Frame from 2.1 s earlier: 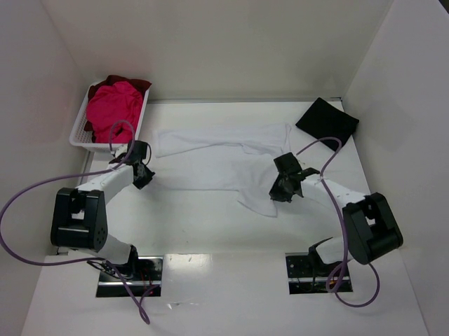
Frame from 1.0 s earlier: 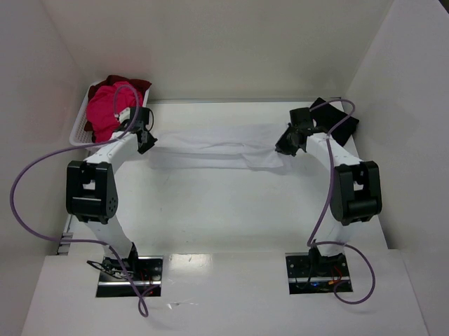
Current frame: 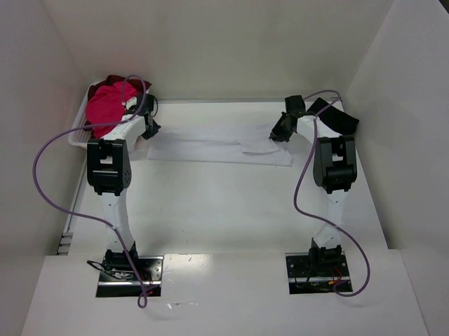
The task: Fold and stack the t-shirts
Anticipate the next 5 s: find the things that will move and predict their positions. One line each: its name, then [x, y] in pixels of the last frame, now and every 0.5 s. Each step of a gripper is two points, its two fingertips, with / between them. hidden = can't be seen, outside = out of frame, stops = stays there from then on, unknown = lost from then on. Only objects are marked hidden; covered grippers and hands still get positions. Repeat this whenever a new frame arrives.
white t-shirt: [220, 145] [220, 145] [220, 145] [220, 145] [220, 144] [221, 143] [222, 140] [222, 141] [222, 141] [222, 148] [223, 159]
robot's left gripper: [151, 135]/[151, 135] [153, 132]/[171, 122] [179, 128]/[199, 124] [182, 144]/[202, 141] [180, 146]/[200, 143] [181, 145]/[200, 142] [182, 144]/[200, 142] [179, 135]/[198, 136] [187, 125]/[202, 137] [186, 129]/[199, 142] [194, 155]/[208, 166]
robot's right gripper: [271, 138]/[272, 139] [267, 121]/[280, 129] [248, 146]/[260, 151] [253, 154]/[264, 159] [254, 151]/[265, 156] [253, 135]/[263, 140] [250, 100]/[260, 106] [254, 126]/[270, 135] [254, 129]/[270, 140] stops

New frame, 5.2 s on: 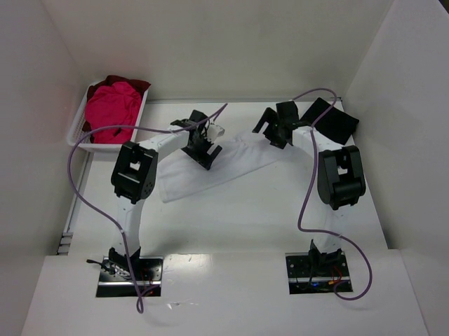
white t-shirt: [224, 162] [228, 180] [232, 183] [235, 185] [234, 184] [234, 184] [234, 184] [234, 184] [234, 181] [234, 176] [235, 174]
robot's left gripper: [195, 158]/[209, 169] [203, 186]/[219, 196] [209, 195]/[225, 202] [223, 207]/[239, 213] [209, 187]/[229, 193] [194, 198]/[215, 200] [195, 199]/[215, 201] [193, 197]/[214, 198] [193, 197]/[214, 198] [194, 198]/[216, 199] [196, 203]/[217, 205]
robot's right gripper: [254, 131]/[271, 142] [253, 143]/[270, 153] [242, 134]/[259, 142] [221, 129]/[238, 135] [226, 115]/[245, 121] [248, 144]/[260, 147] [243, 139]/[247, 140] [237, 137]/[240, 138] [233, 127]/[236, 128] [230, 120]/[242, 123] [242, 110]/[261, 116]

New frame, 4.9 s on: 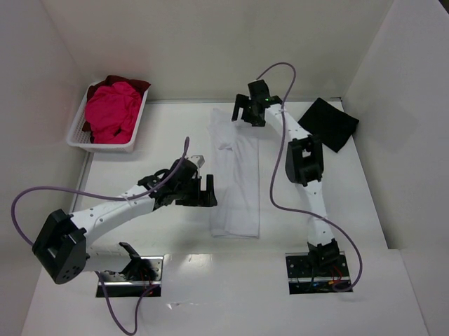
white t-shirt: [235, 174] [235, 174] [235, 174] [235, 174] [235, 174] [235, 174] [235, 174] [235, 174] [235, 172] [234, 168] [234, 154]
robot's left gripper: [195, 202]/[216, 203] [197, 209]/[217, 211] [198, 217]/[218, 217] [199, 221]/[218, 221] [202, 223]/[220, 223] [204, 226]/[221, 226] [209, 230]/[220, 229] [215, 231]/[216, 231] [212, 230]/[212, 230] [210, 202]/[210, 202] [209, 178]/[209, 178]
robot's right gripper: [232, 120]/[251, 124] [247, 139]/[266, 145] [256, 193]/[269, 200] [251, 213]/[262, 219] [252, 224]/[262, 229] [251, 229]/[260, 235] [252, 231]/[256, 234] [253, 232]/[255, 233] [257, 231]/[257, 231] [258, 197]/[258, 197] [254, 176]/[254, 176]

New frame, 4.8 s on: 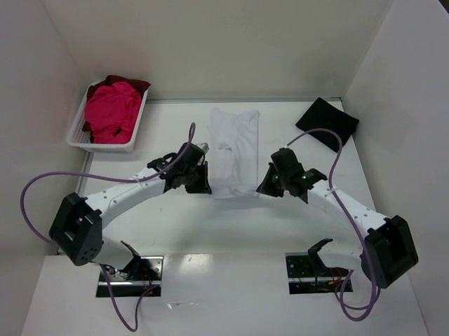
robot's left gripper: [210, 192]/[210, 192] [211, 170]/[211, 170] [211, 157]/[212, 156] [202, 149]/[217, 148] [213, 167]/[225, 168] [214, 175]/[228, 176] [215, 160]/[230, 160] [213, 142]/[228, 142] [209, 134]/[224, 134] [212, 157]/[222, 157] [219, 140]/[231, 140]
robot's right gripper: [259, 190]/[259, 190] [255, 165]/[255, 165] [252, 156]/[253, 156] [252, 137]/[264, 144] [245, 149]/[249, 151] [245, 164]/[250, 166] [241, 153]/[246, 155] [246, 137]/[251, 139] [252, 135]/[257, 137] [249, 145]/[252, 146] [244, 145]/[247, 146]

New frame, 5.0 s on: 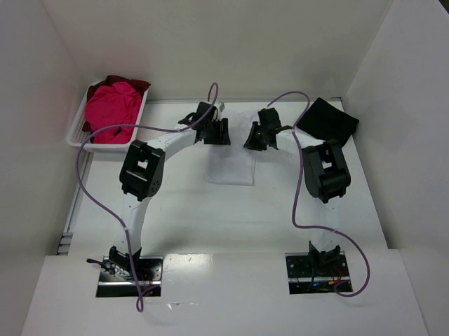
white t-shirt: [232, 147] [232, 147] [232, 147] [232, 147] [232, 147] [232, 147] [232, 147] [230, 156] [227, 168] [226, 171] [227, 167]
robot's left gripper: [218, 143]/[230, 143] [210, 138]/[226, 139] [191, 153]/[210, 153] [196, 177]/[213, 176] [199, 178]/[214, 177] [203, 177]/[213, 176] [209, 180]/[209, 180] [207, 194]/[207, 194] [204, 207]/[204, 207] [202, 191]/[202, 191] [200, 170]/[200, 170]
robot's right gripper: [245, 146]/[248, 147] [244, 135]/[251, 137] [251, 162]/[263, 166] [247, 179]/[257, 182] [248, 180]/[256, 182] [249, 180]/[253, 182] [250, 181]/[250, 181] [253, 193]/[253, 193] [253, 201]/[253, 201] [254, 188]/[254, 188] [251, 163]/[251, 163]

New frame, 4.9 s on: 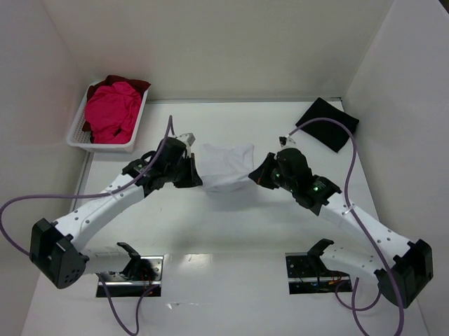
white t-shirt: [227, 168] [228, 162] [229, 153] [230, 141] [233, 136] [230, 159] [227, 180] [228, 187] [226, 182] stops
robot's left gripper: [201, 182]/[201, 182] [204, 161]/[204, 161] [205, 137]/[205, 137] [208, 121]/[208, 121] [205, 144]/[205, 144] [205, 170]/[205, 170] [205, 161]/[205, 161] [207, 164]/[207, 164] [199, 153]/[216, 152] [198, 175]/[215, 174] [200, 187]/[214, 186]
robot's right gripper: [250, 175]/[250, 175] [250, 153]/[250, 153] [250, 133]/[250, 133] [255, 122]/[255, 122] [253, 138]/[253, 138] [255, 163]/[255, 163] [257, 166]/[257, 166] [255, 172]/[255, 172] [251, 157]/[266, 164] [254, 169]/[266, 174] [248, 182]/[258, 185]

